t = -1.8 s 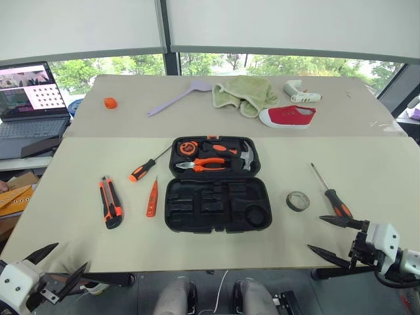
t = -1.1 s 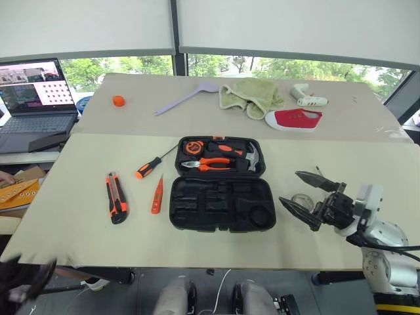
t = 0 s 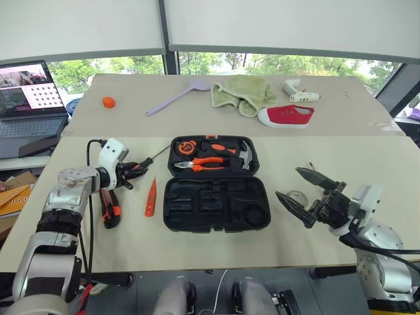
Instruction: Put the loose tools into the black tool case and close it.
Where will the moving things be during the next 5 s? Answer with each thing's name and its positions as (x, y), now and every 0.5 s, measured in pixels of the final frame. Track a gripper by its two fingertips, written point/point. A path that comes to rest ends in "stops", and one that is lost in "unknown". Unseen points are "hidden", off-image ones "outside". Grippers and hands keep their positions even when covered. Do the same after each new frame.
black and orange screwdriver: (146, 165) (164, 151) (194, 174) (206, 184) (207, 185) (208, 186) (206, 187) (205, 187) (205, 187) (196, 188) (202, 187)
black and orange screwdriver: (333, 195) (338, 197) (337, 196) (337, 196) (339, 197) (340, 198) (337, 198) (336, 197) (337, 197) (279, 156) (245, 181)
left gripper: (142, 165)/(148, 171) (161, 148)/(164, 158) (190, 171)/(191, 178) (208, 181)/(208, 185) (214, 182)/(214, 185) (215, 184)/(214, 188) (143, 204)/(154, 234) (174, 208)/(181, 244) (199, 211)/(203, 253) (169, 184)/(182, 215) (147, 195)/(164, 223)
right gripper: (295, 169)/(275, 192) (287, 162)/(274, 194) (283, 169)/(274, 199) (282, 174)/(275, 203) (285, 174)/(278, 202) (305, 182)/(292, 204) (371, 232)/(346, 245) (355, 217)/(339, 225) (343, 203)/(335, 207) (287, 154)/(283, 167) (252, 177)/(251, 187)

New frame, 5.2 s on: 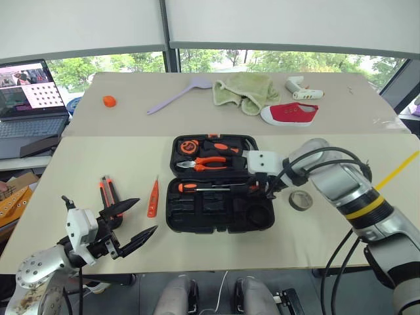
black and orange screwdriver: (234, 189) (229, 192) (228, 196) (226, 197) (229, 197) (232, 196) stops
orange voltage tester pen: (154, 199) (152, 200) (151, 200) (149, 201) (151, 200) (154, 199) (154, 197) (150, 196) (149, 193) (165, 185) (200, 205)
left gripper: (140, 199)/(158, 225) (142, 197)/(160, 223) (141, 196)/(159, 222) (140, 198)/(159, 224) (90, 210)/(118, 227) (42, 243)/(75, 246) (108, 196)/(133, 203) (129, 198)/(143, 203) (143, 197)/(151, 200) (154, 186)/(159, 193) (187, 203)/(187, 210)
right gripper: (240, 185)/(240, 194) (234, 182)/(237, 197) (227, 176)/(233, 198) (219, 185)/(221, 194) (240, 174)/(239, 188) (287, 177)/(282, 202) (282, 164)/(275, 197) (278, 165)/(271, 201) (276, 168)/(270, 205) (279, 171)/(274, 208) (278, 183)/(273, 218)

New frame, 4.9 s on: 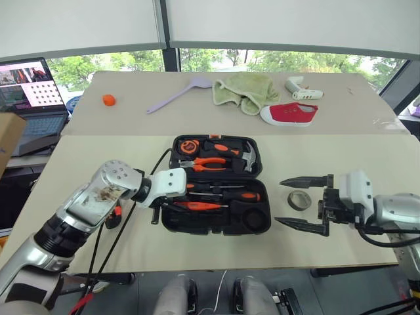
left gripper: (187, 203)/(188, 211) (184, 199)/(184, 207) (186, 195)/(186, 214) (196, 184)/(194, 199) (200, 192)/(198, 197) (197, 203)/(196, 206) (198, 195)/(196, 200) (196, 200)/(194, 203) (199, 191)/(197, 195) (196, 192)/(194, 196) (197, 196)/(195, 200)
right gripper: (280, 183)/(274, 219) (266, 179)/(262, 214) (261, 174)/(257, 209) (259, 170)/(255, 204) (261, 170)/(257, 204) stops

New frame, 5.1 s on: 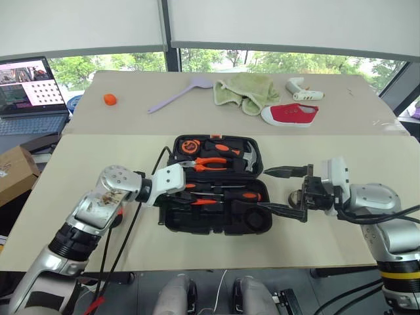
orange and black utility knife: (112, 201) (112, 201) (106, 204) (114, 200) (112, 201) (124, 193) (147, 178) (177, 201) (197, 212) (206, 217) (208, 218)
left gripper: (198, 198)/(196, 201) (195, 200)/(194, 203) (140, 196)/(146, 204) (50, 242)/(79, 245) (88, 212)/(120, 209) (117, 192)/(141, 193) (138, 179)/(153, 189) (168, 197)/(173, 215) (189, 207)/(191, 224) (213, 186)/(211, 222) (209, 213)/(208, 216)
right gripper: (263, 172)/(257, 204) (264, 173)/(257, 204) (269, 174)/(264, 207) (268, 177)/(264, 212) (255, 170)/(252, 207) (257, 166)/(253, 202) (267, 166)/(262, 200) (279, 174)/(273, 208) (286, 181)/(279, 216) (287, 180)/(279, 215) (286, 179)/(277, 212)

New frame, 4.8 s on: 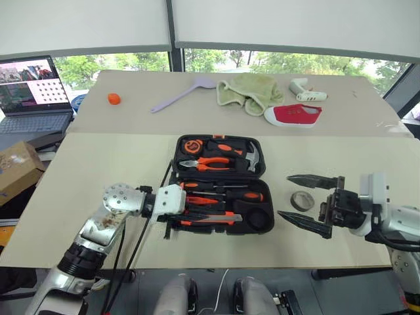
black tool case: (220, 186) (222, 186) (220, 186) (217, 186) (220, 186) (219, 187) (221, 187) (224, 188) (227, 191) (231, 195) (236, 198)
black and orange screwdriver: (206, 186) (209, 187) (207, 188) (203, 188) (205, 188) (205, 188) (207, 188) (209, 190) (211, 193) (216, 197) (220, 200)
black and orange screwdriver: (236, 196) (238, 196) (236, 196) (232, 196) (236, 197) (235, 197) (238, 197) (240, 198) (243, 201) (248, 205) (253, 209)
orange voltage tester pen: (197, 200) (199, 200) (198, 201) (194, 201) (196, 202) (196, 202) (199, 203) (200, 205) (203, 208) (207, 211) (212, 215)
orange and black utility knife: (207, 218) (209, 219) (207, 219) (205, 219) (207, 219) (207, 220) (210, 221) (212, 222) (214, 226) (219, 230) (223, 234)
roll of tape: (303, 201) (304, 203) (303, 201) (299, 199) (302, 201) (276, 208) (266, 215) (265, 220) (268, 225) (273, 230) (279, 235)
left gripper: (209, 215)/(207, 218) (211, 209)/(209, 213) (196, 172)/(200, 198) (172, 191)/(175, 223) (198, 188)/(201, 226) (196, 193)/(200, 230) (195, 196)/(198, 233) (188, 193)/(192, 229) (186, 191)/(189, 218) (189, 190)/(190, 206) (192, 189)/(190, 194)
right gripper: (286, 178)/(277, 211) (287, 180)/(277, 213) (343, 201)/(323, 222) (339, 201)/(322, 224) (301, 203)/(295, 219) (275, 211)/(269, 224) (264, 219)/(259, 229) (259, 221)/(263, 243) (262, 216)/(269, 240) (271, 207)/(275, 222) (281, 198)/(281, 203)

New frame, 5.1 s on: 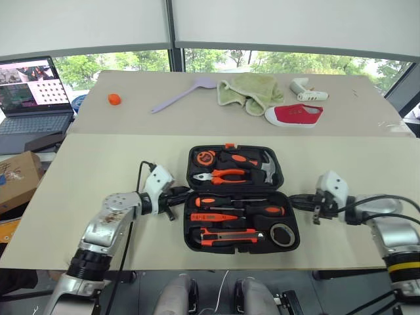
black tool case: (239, 200) (237, 199) (236, 199) (236, 190) (229, 183) (231, 206) (233, 217) (232, 208) (228, 193) stops
black and orange screwdriver: (222, 201) (220, 200) (220, 201) (220, 192) (211, 187) hidden hidden hidden hidden hidden hidden
black and orange screwdriver: (255, 210) (254, 209) (253, 209) (253, 200) (243, 198) hidden hidden hidden hidden hidden hidden
orange voltage tester pen: (215, 217) (213, 216) (213, 217) (213, 207) (202, 201) hidden hidden hidden hidden hidden hidden
orange and black utility knife: (227, 237) (225, 235) (224, 236) (225, 225) (212, 221) hidden hidden hidden hidden hidden hidden
roll of tape: (282, 236) (280, 233) (280, 234) (279, 224) (265, 223) hidden hidden hidden hidden hidden hidden
left gripper: (191, 188)/(192, 194) (172, 170)/(183, 178) (196, 170)/(197, 174) (194, 163)/(193, 166) (177, 159)/(178, 164) (177, 176)/(178, 180) (184, 174)/(184, 177) (188, 187)/(188, 191) (194, 183)/(194, 187) (231, 184)/(231, 187) (233, 186)/(232, 189)
right gripper: (287, 198)/(287, 203) (298, 165)/(285, 173) (275, 170)/(272, 174) (272, 165)/(272, 168) (281, 168)/(279, 172) (282, 206)/(280, 210) (282, 248)/(282, 251) (265, 230)/(265, 233) (268, 199)/(268, 202) (272, 217)/(272, 219) (261, 218)/(261, 221)

